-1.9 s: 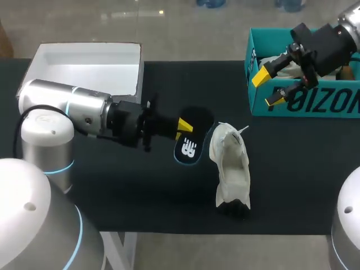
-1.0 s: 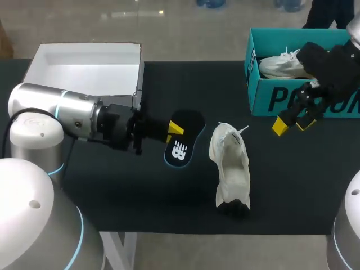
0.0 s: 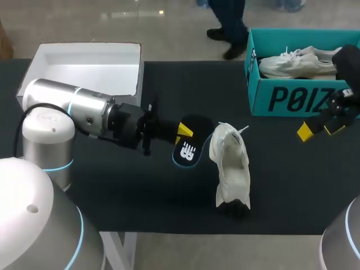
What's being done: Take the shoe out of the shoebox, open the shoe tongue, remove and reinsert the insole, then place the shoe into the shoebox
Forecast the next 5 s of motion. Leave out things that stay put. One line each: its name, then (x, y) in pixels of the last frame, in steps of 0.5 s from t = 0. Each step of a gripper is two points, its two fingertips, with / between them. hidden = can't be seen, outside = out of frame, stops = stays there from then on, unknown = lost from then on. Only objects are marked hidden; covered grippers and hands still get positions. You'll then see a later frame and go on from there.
black insole with blue edge: (192, 141) (192, 141) (192, 141) (192, 161) (218, 174) (233, 176) (234, 171) (235, 168) (235, 167) (235, 165) (236, 163)
left gripper: (193, 134)/(190, 138) (193, 134)/(190, 138) (193, 134)/(190, 138) (193, 156)/(189, 160) (219, 170)/(215, 174) (233, 172)/(230, 175) (234, 170)/(231, 173) (235, 167)/(231, 172) (236, 161)/(228, 172) (235, 163)/(230, 170) (234, 165)/(232, 168)

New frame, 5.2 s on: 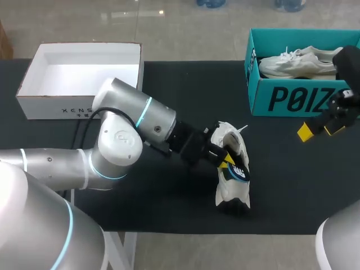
left gripper: (235, 164)/(232, 167) (235, 161)/(229, 170) (235, 161)/(231, 168) (233, 166)/(231, 169) (234, 167)/(228, 175) (236, 163)/(228, 176) (233, 166)/(231, 170) (232, 160)/(229, 166) (233, 159)/(227, 169) (234, 158)/(225, 172) (233, 160)/(223, 174)

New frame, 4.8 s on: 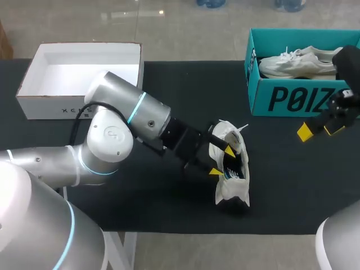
left gripper: (235, 157)/(223, 174) (230, 164)/(223, 174) (226, 172)/(223, 173) (229, 175)/(227, 176) (233, 177)/(230, 178) (233, 177)/(230, 179) (239, 179)/(235, 181) (244, 182)/(240, 182) (241, 184)/(237, 185) (239, 189)/(235, 189) (243, 172)/(240, 172)

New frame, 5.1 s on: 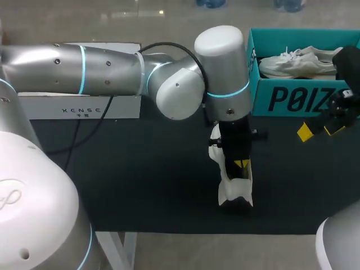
left gripper: (244, 167)/(241, 168) (242, 165)/(238, 166) (240, 164)/(236, 164) (250, 161)/(220, 163) (255, 160)/(219, 161) (256, 144)/(222, 148) (251, 124)/(222, 130) (249, 128)/(219, 136) (246, 133)/(217, 143) (244, 137)/(215, 149) (244, 140)/(214, 154)
right gripper: (300, 139)/(327, 133) (300, 139)/(327, 133) (300, 139)/(327, 133) (300, 139)/(327, 133) (300, 139)/(327, 133) (300, 139)/(327, 133) (300, 139)/(327, 133) (300, 139)/(327, 133) (300, 139)/(327, 133) (306, 140)/(331, 134) (335, 144)/(347, 138)

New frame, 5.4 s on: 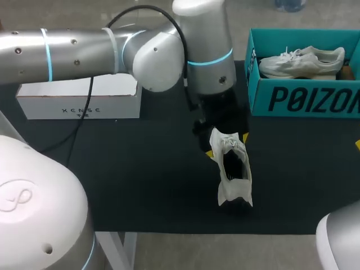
black insole with blue edge: (233, 164) (233, 164) (233, 164) (233, 164) (233, 164) (233, 164) (233, 164) (233, 164) (232, 163) (236, 160) (228, 157)
white sneaker with black heel: (232, 167) (232, 167) (232, 167) (232, 167) (232, 167) (232, 167) (232, 167) (232, 167) (231, 166) (237, 161) (228, 158)
left gripper: (245, 143)/(213, 157) (233, 163)/(212, 182) (231, 162)/(219, 186) (230, 165)/(227, 193) (232, 170)/(229, 197) (239, 173)/(236, 201) (243, 175)/(242, 202) (243, 176)/(241, 202) (241, 186)/(240, 198) (239, 189)/(238, 195) (234, 186)/(233, 190)

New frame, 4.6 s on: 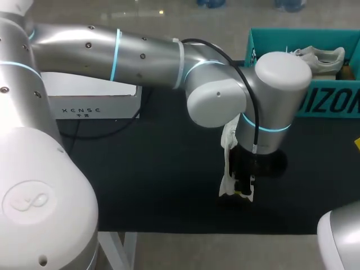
black insole with blue edge: (237, 160) (226, 156) (214, 125) (192, 96) (172, 83) (168, 81) (169, 81) hidden hidden hidden hidden
white sneaker with black heel: (238, 160) (225, 157) (212, 125) (192, 97) (172, 84) (169, 82) (170, 82) (150, 56) (130, 29) (98, 24) (82, 25)
left gripper: (238, 189)/(237, 194) (233, 185)/(232, 190) (222, 154)/(220, 159) (200, 124)/(199, 128) (182, 107)/(181, 111) (179, 103)/(178, 108) (179, 103)/(178, 108) (155, 75)/(154, 79) (131, 46)/(130, 51) (97, 39)/(96, 43) (76, 38)/(75, 42)

